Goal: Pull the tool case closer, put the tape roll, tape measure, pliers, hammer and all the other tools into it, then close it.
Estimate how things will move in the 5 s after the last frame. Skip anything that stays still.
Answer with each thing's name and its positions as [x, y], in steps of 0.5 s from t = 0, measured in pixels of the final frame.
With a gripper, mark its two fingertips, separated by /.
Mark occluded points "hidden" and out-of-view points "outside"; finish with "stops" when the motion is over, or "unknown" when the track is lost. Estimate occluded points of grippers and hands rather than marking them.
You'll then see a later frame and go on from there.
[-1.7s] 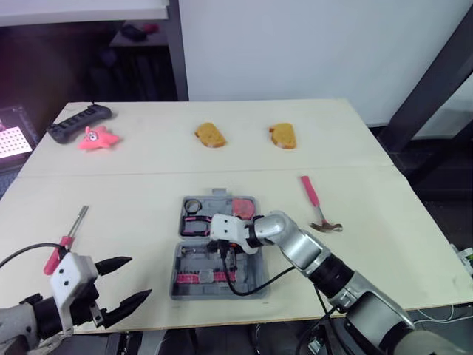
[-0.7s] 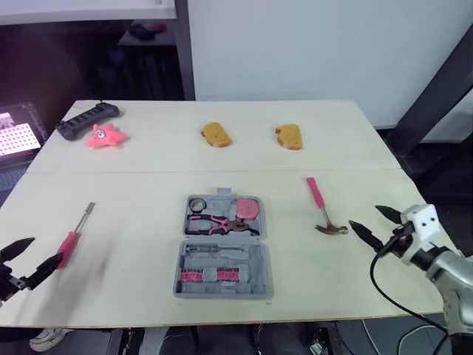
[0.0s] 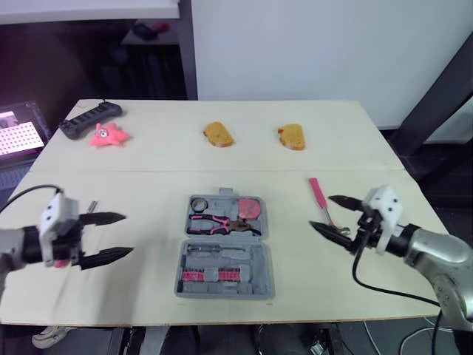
pink-handled hammer: [326, 209] [327, 209] [329, 210] [328, 209] [319, 205] [278, 199] [230, 252] [226, 257] [223, 260] stops
left gripper: [126, 217]/[134, 248] [177, 207]/[177, 245] [206, 200]/[204, 241] [199, 204]/[201, 244] [191, 207]/[194, 245] [169, 218]/[176, 252] [138, 247]/[151, 281] [133, 252]/[149, 287] [135, 249]/[149, 284] stops
right gripper: [327, 197]/[309, 221] [332, 208]/[318, 214] [337, 213]/[325, 212] [335, 215]/[321, 217] [327, 210]/[321, 214] [294, 200]/[290, 204] [246, 247]/[245, 252] [239, 253]/[239, 258] [236, 256]/[235, 262] [232, 242]/[228, 250] [220, 249]/[218, 255]

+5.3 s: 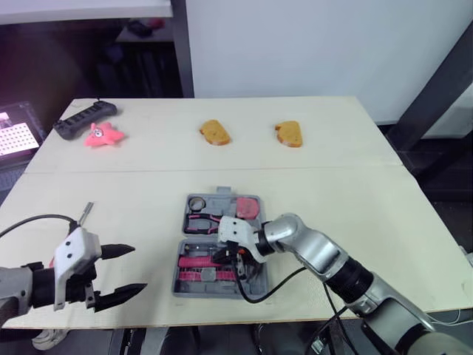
pink-handled screwdriver: [70, 239] [68, 241] [70, 241] [69, 242] [68, 242] [68, 241] [70, 238] [67, 240] [71, 235] [75, 229] [111, 225]
left gripper: [135, 248]/[147, 284] [135, 249]/[146, 284] [129, 245]/[143, 277] [81, 245]/[99, 269] [23, 247]/[46, 261] [5, 249]/[35, 258] [13, 252]/[53, 257] [41, 229]/[72, 234] [57, 225]/[79, 229] [73, 221]/[87, 223] [117, 218]/[124, 222]
right gripper: [211, 257]/[212, 261] [210, 260]/[211, 264] [213, 250]/[214, 253] [256, 226]/[250, 234] [307, 199]/[295, 213] [296, 183]/[291, 206] [242, 174]/[255, 209] [247, 176]/[253, 211] [251, 177]/[256, 211] [254, 177]/[259, 211] [264, 188]/[267, 224]

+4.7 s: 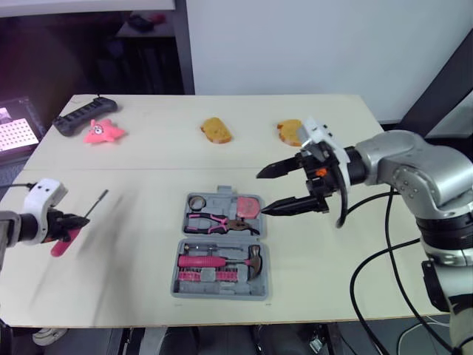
pink-handled hammer: [220, 263] [224, 261] [228, 260] [231, 260] stops
pink-handled screwdriver: [76, 226] [134, 224] [192, 222] [197, 271] [217, 282] [222, 281] [223, 283] stops
grey tool case: [222, 245] [226, 244] [230, 244] [234, 244] stops
black tape roll: [197, 203] [201, 202] [206, 200] [210, 200] stops
pink tape measure: [248, 207] [252, 207] [256, 208] [260, 209] stops
pink and black pliers: [221, 224] [225, 224] [229, 223] [233, 223] stops
clear tester screwdriver: [212, 248] [216, 247] [220, 246] [224, 246] stops
left gripper: [80, 219]/[90, 220] [142, 217]/[147, 224] [205, 216]/[203, 227] [204, 269]/[205, 282] [221, 277]/[222, 289] [225, 277]/[226, 290] [225, 276]/[227, 293] [225, 275]/[228, 297] [226, 275]/[227, 291] [226, 276]/[227, 283] [220, 266]/[221, 270]
right gripper: [256, 177]/[260, 212] [270, 195]/[272, 233] [285, 213]/[284, 254] [308, 258]/[307, 302] [318, 277]/[319, 324] [307, 270]/[304, 317] [305, 268]/[302, 314] [304, 267]/[300, 311] [301, 263]/[297, 307] [296, 258]/[295, 303] [295, 257]/[294, 300]

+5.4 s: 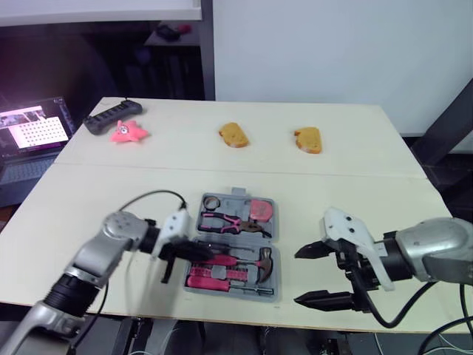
pink-handled hammer: [232, 262] [231, 262] [231, 262] [230, 262] [229, 262] [228, 263] [225, 271] [223, 282] stops
pink-handled screwdriver: [225, 285] [225, 286] [224, 286] [223, 286] [223, 287] [222, 287] [220, 297] [218, 310] [218, 314] [219, 311] [218, 310]
grey tool case: [234, 246] [234, 246] [233, 246] [233, 246] [232, 247] [230, 248] [228, 255] [225, 264] stops
black tape roll: [211, 203] [211, 203] [210, 203] [210, 203] [209, 204] [207, 204] [204, 210] [200, 218] stops
pink tape measure: [261, 210] [260, 210] [260, 211] [259, 211] [258, 211] [257, 211] [255, 216] [252, 223] stops
pink and black pliers: [234, 225] [233, 225] [233, 225] [232, 226] [231, 226] [230, 226] [227, 233] [223, 241] stops
clear tester screwdriver: [225, 247] [224, 247] [224, 248] [223, 248] [222, 248] [221, 248] [218, 256] [215, 267] stops
left gripper: [213, 254]/[214, 257] [208, 247]/[209, 250] [203, 240]/[204, 244] [199, 234]/[199, 237] [198, 234]/[198, 237] [196, 235]/[196, 237] [193, 243]/[193, 245] [189, 253]/[189, 255] [189, 256]/[189, 259] [190, 254]/[190, 256] [176, 254]/[176, 256]
right gripper: [294, 257]/[293, 300] [285, 252]/[285, 281] [276, 247]/[276, 263] [267, 242]/[267, 244] [266, 242]/[266, 244] [265, 242]/[265, 244] [263, 249]/[263, 251] [261, 257]/[261, 259] [261, 259]/[261, 261] [261, 257]/[261, 259] [280, 245]/[278, 251]

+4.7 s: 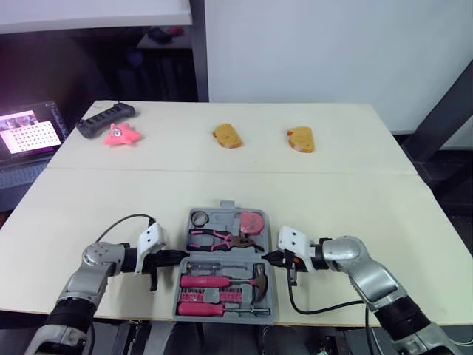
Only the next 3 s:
pink-handled hammer: [224, 282] [223, 283] [222, 282] [221, 282] [219, 283] [216, 285] [215, 286]
pink-handled screwdriver: [219, 310] [218, 310] [217, 310] [216, 311] [214, 313] [212, 315] [211, 317]
grey tool case: [225, 264] [225, 264] [224, 264] [222, 263] [220, 272] [217, 281] [215, 287]
clear tester screwdriver: [216, 267] [215, 267] [214, 267] [213, 268] [210, 269] [208, 271] [206, 271]
left gripper: [190, 253]/[190, 255] [166, 255]/[166, 257] [212, 297]/[212, 300] [217, 297]/[217, 300] [179, 279]/[179, 281] [142, 260]/[142, 262] [120, 248]/[120, 251]
right gripper: [261, 256]/[261, 258] [293, 238]/[290, 247] [266, 224]/[266, 226] [236, 214]/[236, 217] [240, 224]/[244, 229] [244, 233]/[252, 241] [247, 238]/[256, 248]

